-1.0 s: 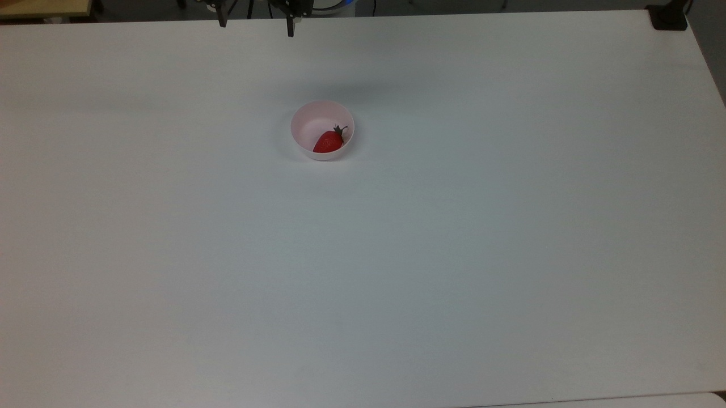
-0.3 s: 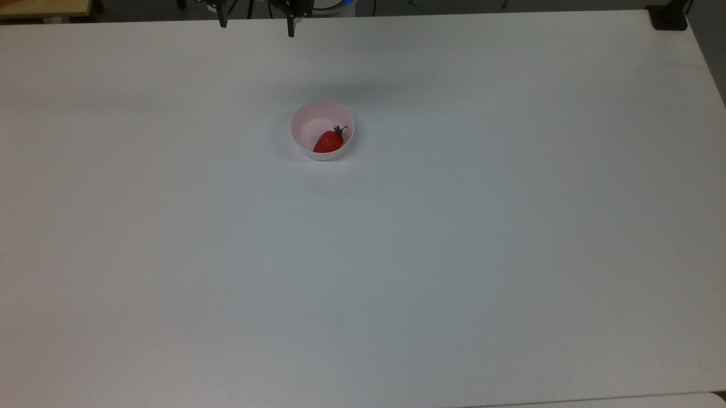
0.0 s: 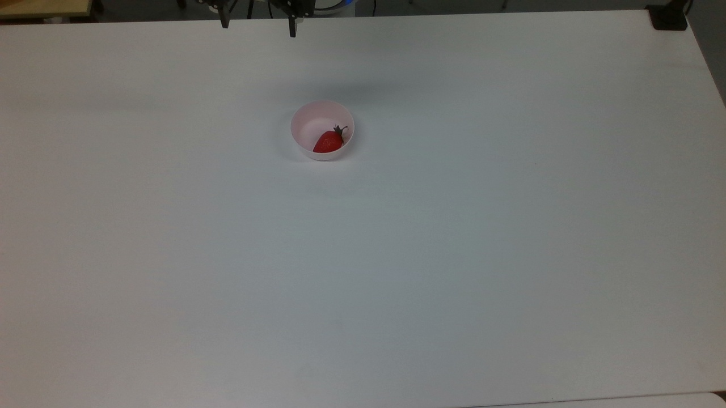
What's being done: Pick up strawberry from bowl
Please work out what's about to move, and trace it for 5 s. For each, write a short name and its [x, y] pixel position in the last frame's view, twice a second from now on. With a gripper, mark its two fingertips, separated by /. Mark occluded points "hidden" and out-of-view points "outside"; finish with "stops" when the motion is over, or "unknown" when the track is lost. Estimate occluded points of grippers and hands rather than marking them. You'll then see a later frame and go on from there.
gripper: [231, 28]/[291, 34] [235, 29]/[294, 34] [235, 29]/[295, 35] [236, 31]/[295, 36] [246, 42]/[302, 50] [261, 75]/[311, 84] [289, 108]/[330, 123] [308, 130]/[342, 147] [318, 138]/[349, 153] [323, 145]/[345, 155] [319, 131]/[338, 139]

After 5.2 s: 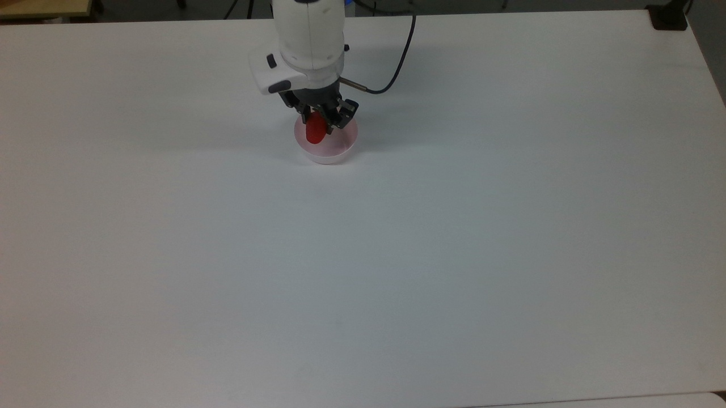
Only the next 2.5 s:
red strawberry: [316, 126] [268, 147] [245, 202] [253, 206] stops
gripper: [313, 127]/[334, 135] [259, 148]/[283, 153] [236, 204]/[263, 207] [230, 209]/[264, 212] [226, 156]/[273, 159] [234, 64]/[295, 69]

